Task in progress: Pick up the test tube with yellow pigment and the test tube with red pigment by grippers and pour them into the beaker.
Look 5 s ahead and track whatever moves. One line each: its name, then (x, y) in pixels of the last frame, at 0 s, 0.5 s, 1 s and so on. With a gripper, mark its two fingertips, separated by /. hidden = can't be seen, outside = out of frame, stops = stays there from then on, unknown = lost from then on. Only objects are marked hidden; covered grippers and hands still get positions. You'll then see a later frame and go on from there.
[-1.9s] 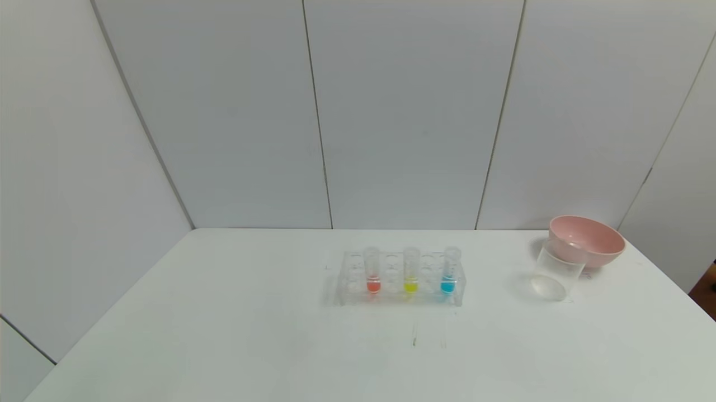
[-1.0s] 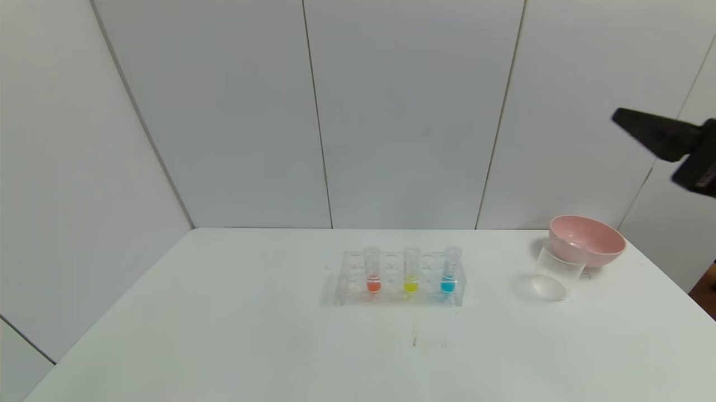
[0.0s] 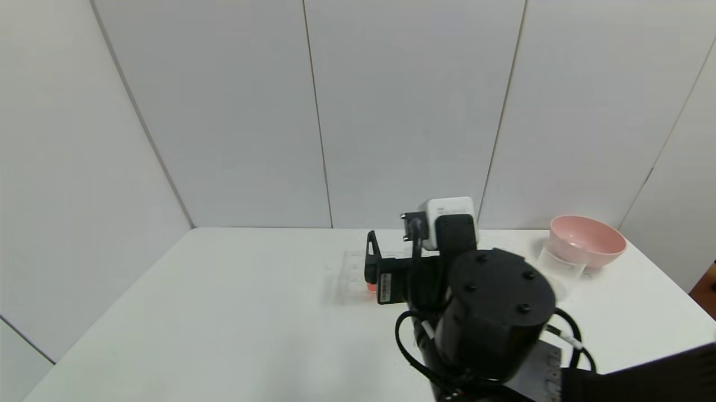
test tube with red pigment: (373, 272) (373, 272) (373, 272) (373, 272) hidden hidden hidden hidden hidden (641, 187) (666, 200)
robot's right gripper: (374, 237)/(443, 233) (350, 269)/(408, 263) (358, 265)/(409, 263) (363, 266)/(406, 265) (373, 261)/(386, 261) (373, 257)/(385, 257) (370, 230)/(383, 230) (381, 188)/(396, 189) (511, 162)/(528, 164) (646, 179)/(665, 180) (663, 193)/(681, 188)

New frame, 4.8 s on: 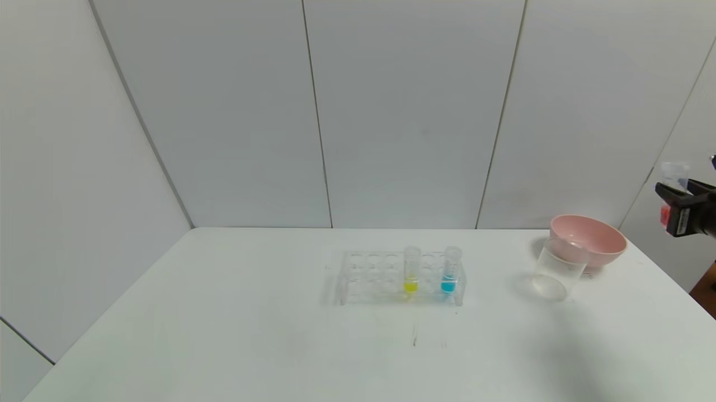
test tube with red pigment: (670, 195) (661, 206) (648, 218) (633, 224) (624, 224) (618, 226) (617, 224) (618, 220) stops
robot's right gripper: (663, 189)/(681, 185) (648, 204)/(665, 196) (629, 214)/(643, 205) (619, 223)/(630, 212) (611, 227)/(620, 215) (607, 227)/(615, 216) (605, 226)/(612, 214) (607, 222)/(613, 211) stops

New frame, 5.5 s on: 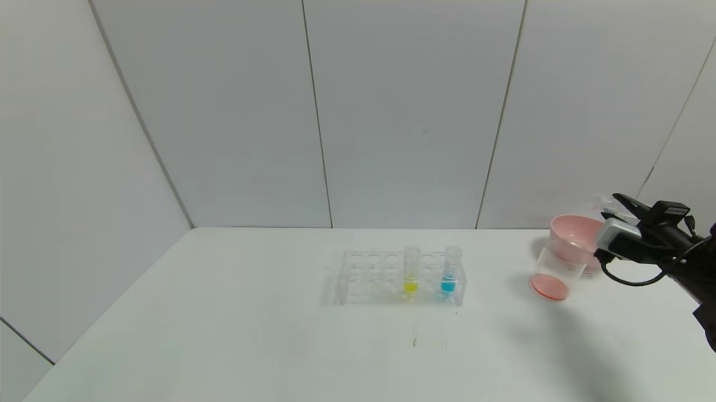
test tube with red pigment: (621, 210) (614, 212) (606, 214) (589, 228) (577, 240) stops
robot's right gripper: (607, 211)/(615, 199) (605, 198)/(620, 194) (598, 207)/(613, 207) (586, 210)/(623, 210) (599, 190)/(649, 192) (608, 171)/(669, 178) (528, 242)/(592, 245) (441, 281)/(501, 277) (401, 282)/(456, 279) (391, 271)/(441, 270) (399, 268)/(427, 267)

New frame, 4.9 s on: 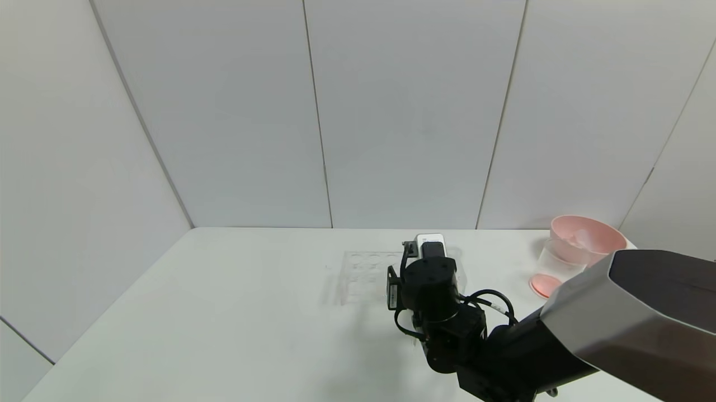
test tube with yellow pigment: hidden hidden hidden hidden hidden hidden (631, 204) (634, 216) (634, 221) (634, 223) (627, 223)
robot's right gripper: (395, 269)/(431, 268) (405, 266)/(418, 266) (406, 254)/(419, 254) (410, 214)/(424, 215) (482, 186)/(497, 187) (577, 189)/(593, 189) (647, 203)/(664, 201) (634, 215)/(649, 207) (629, 224)/(642, 214) (625, 226)/(636, 214) (616, 226)/(624, 214)

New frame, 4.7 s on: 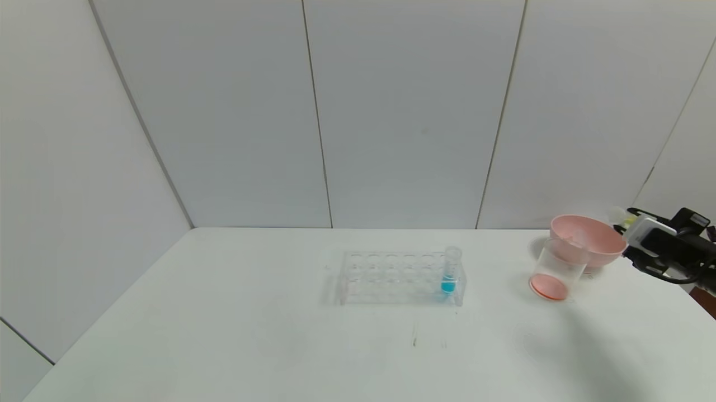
test tube with yellow pigment: (632, 224) (624, 222) (619, 222) (615, 222) (613, 219) (612, 219) (614, 216) (616, 213) (618, 209) (610, 224) (600, 242)
robot's right gripper: (621, 227)/(631, 215) (613, 226)/(620, 214) (613, 229)/(619, 216) (611, 229)/(615, 217) (610, 227)/(614, 215) (609, 228)/(613, 216) (608, 220)/(614, 208) (609, 192)/(623, 186) (617, 198)/(635, 199) (598, 204)/(638, 207) (620, 169)/(676, 172)

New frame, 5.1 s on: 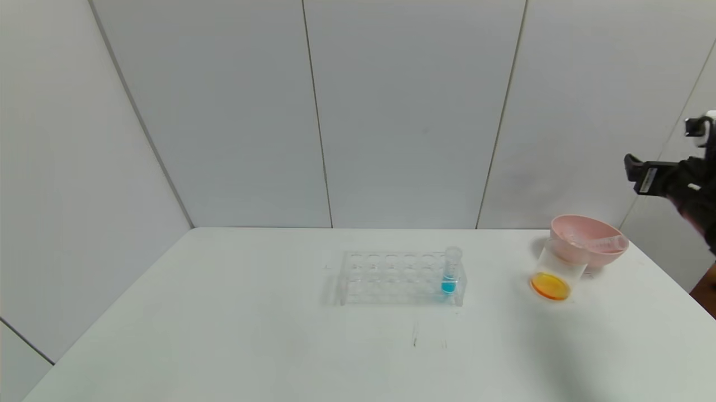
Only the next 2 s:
robot's right gripper: (629, 162)/(688, 165) outside outside stops

